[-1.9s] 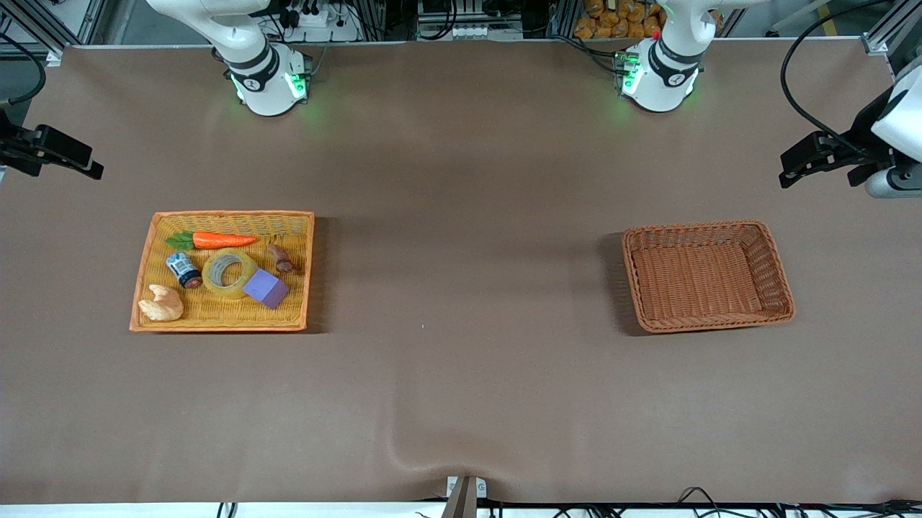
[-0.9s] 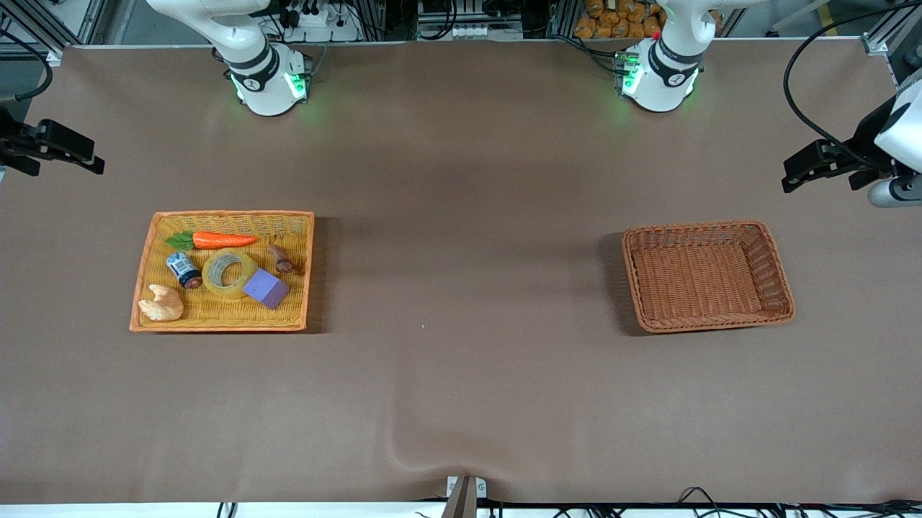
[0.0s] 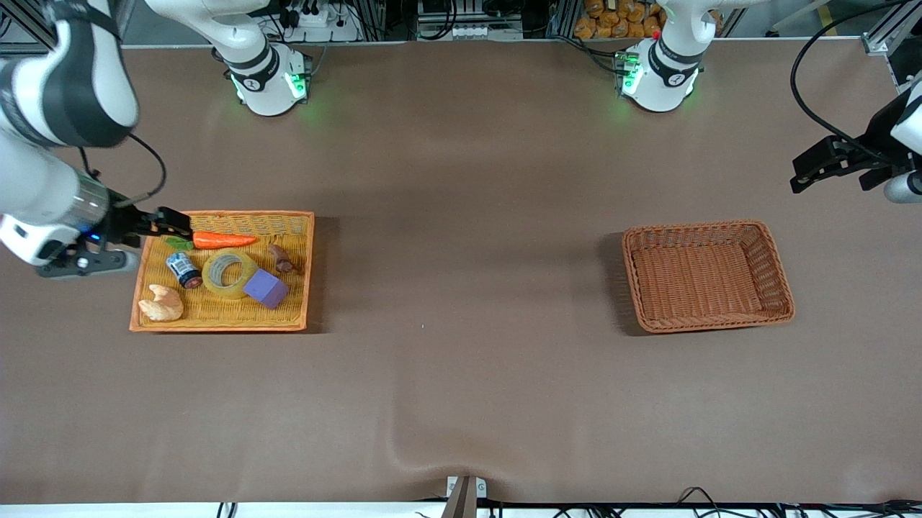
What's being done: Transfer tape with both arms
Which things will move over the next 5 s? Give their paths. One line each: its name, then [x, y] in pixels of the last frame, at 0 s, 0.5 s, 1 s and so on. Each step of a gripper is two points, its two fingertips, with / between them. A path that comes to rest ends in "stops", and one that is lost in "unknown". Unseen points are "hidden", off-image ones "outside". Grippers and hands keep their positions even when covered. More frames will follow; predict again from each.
yellow tape roll: [229, 272] [229, 272] [229, 272] [229, 272] [210, 271] [264, 267] [390, 265] [485, 269] stops
robot's left gripper: [796, 188]/[860, 185] [797, 189]/[860, 186] [794, 187]/[857, 184] [792, 186]/[855, 183] [798, 185]/[862, 181] [803, 185]/[867, 181] [799, 176]/[862, 172] [793, 178]/[854, 174] [782, 185]/[842, 181] [704, 210]/[759, 210] [575, 237]/[621, 234]
robot's right gripper: [138, 241]/[187, 235] [192, 261]/[229, 239] [222, 267]/[253, 243] [239, 263]/[257, 249] [235, 258]/[242, 252] [256, 249]/[264, 242] [409, 252]/[419, 248] [503, 267]/[512, 265] [498, 269]/[507, 268] [469, 270]/[505, 265] [324, 265]/[371, 263]

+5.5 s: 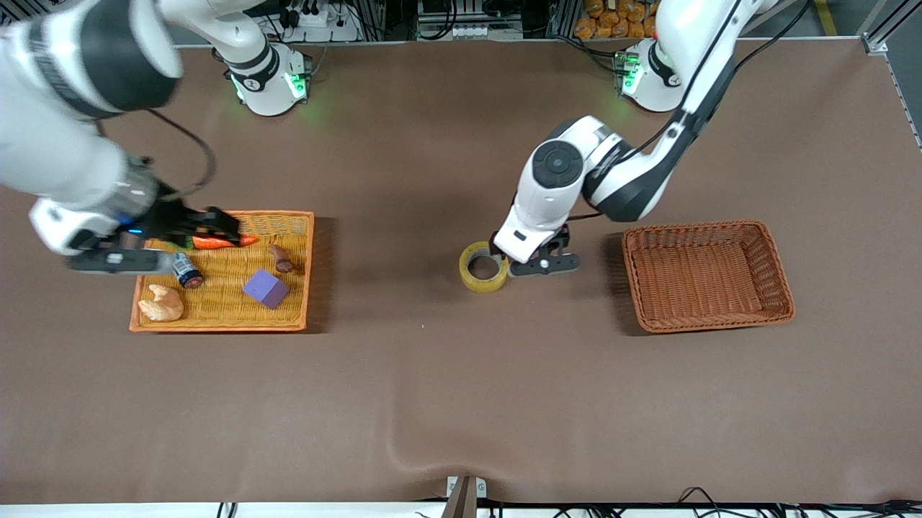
yellow tape roll: [483, 268] [483, 268] [483, 268] [485, 269] [520, 280] [571, 291] [640, 289] [690, 279] [712, 276] stops
robot's left gripper: [504, 256]/[544, 251] [491, 271]/[529, 267] [488, 268]/[523, 263] [498, 267]/[512, 266] [511, 278]/[520, 276] [585, 289]/[595, 286] [673, 289]/[684, 288] [725, 276]/[734, 276] [723, 278]/[745, 280] [742, 271]/[790, 276] [777, 229]/[840, 229]
robot's right gripper: [186, 242]/[237, 241] [74, 190]/[131, 194] [36, 180]/[94, 182] [36, 180]/[92, 182] [35, 180]/[91, 183] [34, 180]/[90, 183] [37, 181]/[93, 182] [41, 181]/[97, 182] stops

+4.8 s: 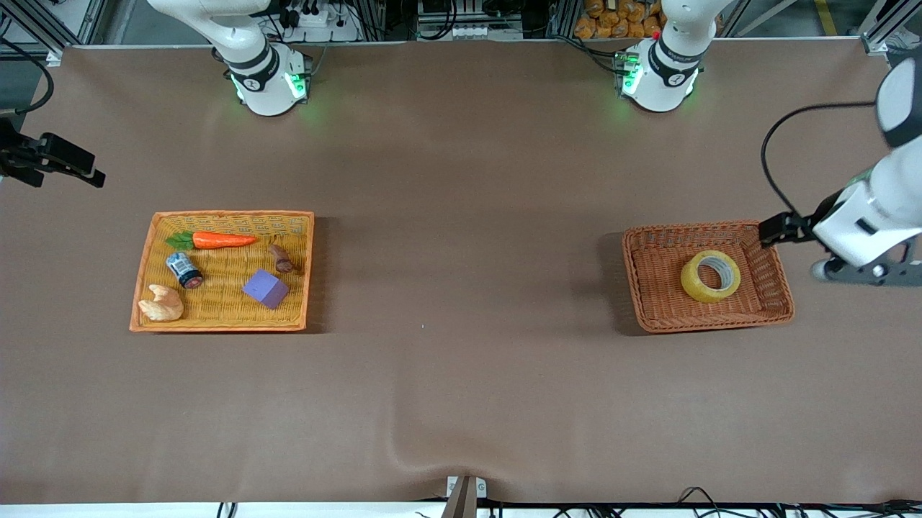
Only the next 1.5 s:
robot's left gripper: [766, 244]/[824, 246] [770, 215]/[834, 215] [774, 203]/[837, 200] [768, 189]/[831, 187]

